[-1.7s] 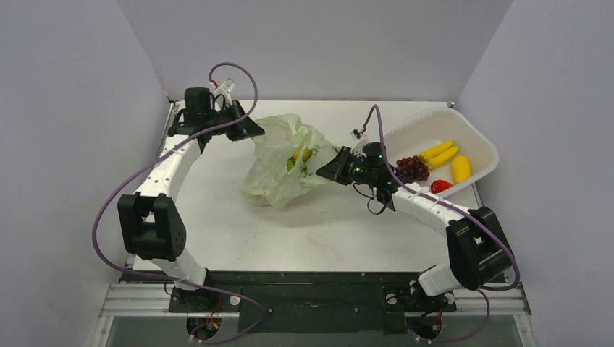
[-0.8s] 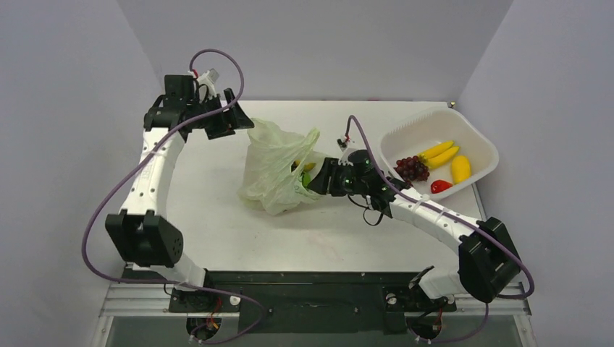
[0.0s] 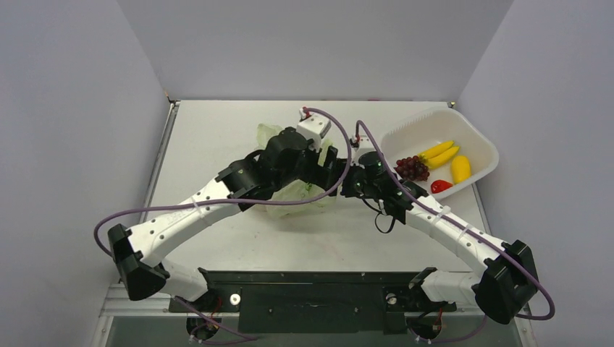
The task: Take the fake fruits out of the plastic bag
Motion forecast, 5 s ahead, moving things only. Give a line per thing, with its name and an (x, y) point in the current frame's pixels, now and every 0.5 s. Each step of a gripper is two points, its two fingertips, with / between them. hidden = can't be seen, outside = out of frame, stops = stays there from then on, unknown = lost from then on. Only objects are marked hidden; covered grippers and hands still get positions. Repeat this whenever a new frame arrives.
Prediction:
pale green plastic bag: (290, 175) (290, 176) (294, 181) (298, 184) (298, 182) (296, 181) (296, 183) (297, 185) (297, 186) (304, 171) (304, 170)
bunch of black grapes: hidden hidden hidden (286, 161) (288, 163) (290, 167) (291, 171) (291, 173) (290, 173) hidden hidden
robot's left gripper: (309, 156)/(332, 168) (313, 141)/(328, 149) (312, 166)/(312, 166) (306, 190)/(306, 190) (305, 183)/(305, 183) (302, 181)/(302, 181) (293, 190)/(293, 190) (294, 204)/(294, 204) (295, 206)/(295, 206) (286, 222)/(286, 222) (291, 234)/(291, 234)
robot's right gripper: (322, 184)/(338, 183) (323, 190)/(337, 190) (335, 185)/(352, 184) (317, 175)/(335, 168) (314, 196)/(325, 189) (295, 200)/(299, 194) (306, 187)/(316, 178) (319, 192)/(335, 190) (296, 178)/(312, 184) (312, 112)/(312, 112) (301, 125)/(313, 128)

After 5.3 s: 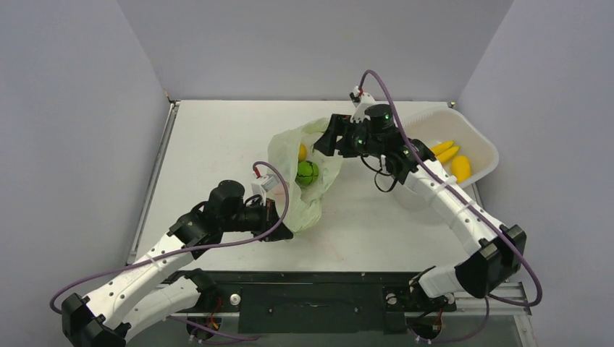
pale green plastic bag: (303, 173) (305, 171) (303, 173) (297, 178) (293, 182) (295, 185) (296, 192) (294, 200) stops
small green striped melon: (307, 173) (307, 170) (304, 175) (300, 180) (298, 182) (299, 183) (301, 185) (300, 186) hidden hidden hidden
red apple: (280, 191) (280, 191) (281, 190) (278, 191) (275, 193) (275, 193) (274, 195) (271, 196) stops
round yellow fruit: (300, 151) (300, 151) (301, 154) (302, 160) (303, 163) (303, 163) (303, 163) (303, 165) (302, 168) hidden hidden
robot's left gripper: (293, 235)/(293, 235) (294, 234)/(294, 234) (290, 225)/(293, 225) (268, 222)/(273, 215) (241, 209)/(247, 201) (272, 206)/(273, 206) (272, 225)/(272, 225) (273, 236)/(273, 236) (286, 244)/(286, 244) stops
robot's right gripper: (314, 146)/(330, 146) (313, 193)/(330, 202) (300, 200)/(300, 200) (282, 192)/(282, 192) (280, 194)/(280, 194) (280, 200)/(281, 200) (308, 218)/(322, 213) (298, 195)/(309, 191) (289, 189)/(309, 179) (288, 188)/(311, 176) (289, 190)/(306, 181)

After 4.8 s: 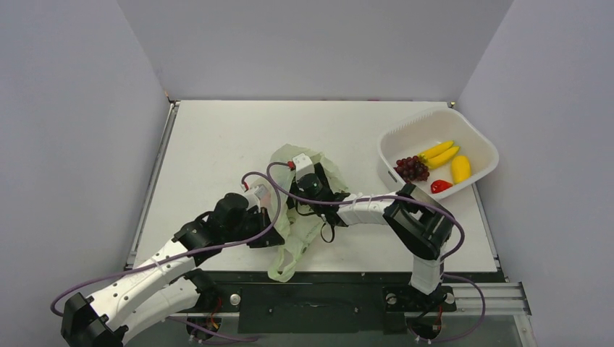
pale green plastic bag: (297, 203) (297, 203) (298, 203) (299, 203) (301, 203) (301, 203) (301, 203) (301, 203) (299, 198) (296, 189) (297, 175)
small green striped melon: hidden hidden (301, 197) (319, 181) (404, 150) hidden hidden hidden hidden hidden (426, 189)
robot's left gripper: (284, 241)/(284, 241) (283, 240)/(283, 240) (278, 238)/(278, 238) (278, 239)/(278, 239) (278, 240)/(278, 240) (279, 240)/(279, 240) (280, 240)/(280, 240) (281, 239)/(281, 239) (280, 240)/(280, 240) (276, 224)/(276, 224) (297, 177)/(297, 177)
robot's right gripper: (287, 191)/(310, 180) (290, 192)/(306, 183) (293, 208)/(309, 199) (307, 190)/(325, 180) (393, 148)/(413, 157) (415, 159)/(431, 172) (406, 161)/(428, 178) (394, 147)/(420, 160) (331, 173)/(350, 171) (293, 200)/(299, 198) (297, 191)/(302, 191)

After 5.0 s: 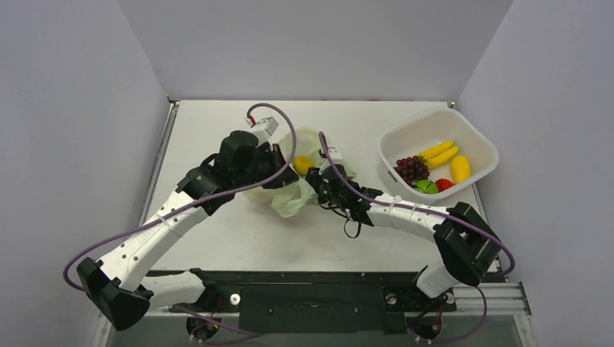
pale green plastic bag: (297, 175) (292, 193) (288, 205) (287, 205) (287, 206) (288, 206) (290, 207) stops
red apple: hidden hidden (276, 199) (275, 200) (274, 202) (284, 203) (295, 204) (299, 210) stops
robot's left gripper: (297, 177)/(297, 177) (265, 236)/(265, 236) (264, 241)/(264, 241) stops
robot's right gripper: (297, 191)/(302, 191) (292, 196)/(299, 195) (276, 203)/(291, 200) (262, 197)/(283, 192) (264, 196)/(277, 193) (268, 198)/(280, 195) (286, 197)/(298, 194) (292, 204)/(305, 201) (290, 201)/(313, 193) (294, 210)/(316, 201) (289, 212)/(311, 203)

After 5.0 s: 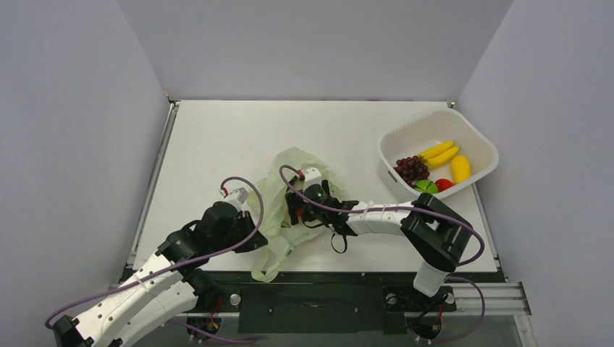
red apple: (299, 211) (297, 210) (298, 210) (299, 200) (320, 196) (361, 168) (394, 156) (406, 158) (406, 171) hidden (408, 179)
robot's right gripper: (290, 212)/(311, 203) (283, 204)/(306, 195) (284, 206)/(303, 199) (287, 197)/(302, 191) (308, 197)/(323, 191) (363, 157)/(380, 160) (410, 134)/(425, 145) (405, 145)/(419, 154) (400, 147)/(423, 162) (388, 136)/(416, 147) (318, 183)/(339, 177)

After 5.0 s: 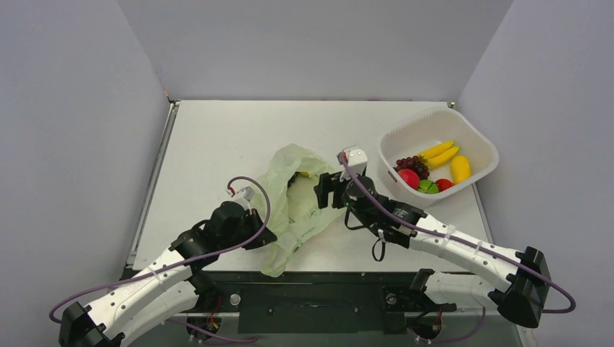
pale green plastic bag: (298, 203) (298, 201) (296, 198) (291, 198) (286, 199) (289, 201) (294, 207) (297, 212) (298, 208) stops
bunch of black grapes: (292, 179) (290, 179) hidden hidden hidden hidden (293, 193) (295, 204) (288, 211) (282, 207) (282, 201)
robot's left gripper: (276, 237)/(276, 237) (275, 231)/(275, 231) (282, 219)/(282, 219) (276, 236)/(276, 236) (274, 238)/(274, 238) (271, 240)/(271, 240) (271, 244)/(271, 244) (272, 241)/(272, 241) (267, 233)/(267, 233) (260, 235)/(260, 235) (259, 236)/(259, 236)
robot's right gripper: (316, 187)/(336, 181) (292, 202)/(300, 200) (280, 186)/(291, 187) (271, 175)/(284, 178) (269, 175)/(281, 178) (287, 179)/(287, 179) (295, 194)/(295, 194) (296, 197)/(296, 197) (290, 210)/(290, 210) (288, 203)/(288, 203) (292, 186)/(292, 186)

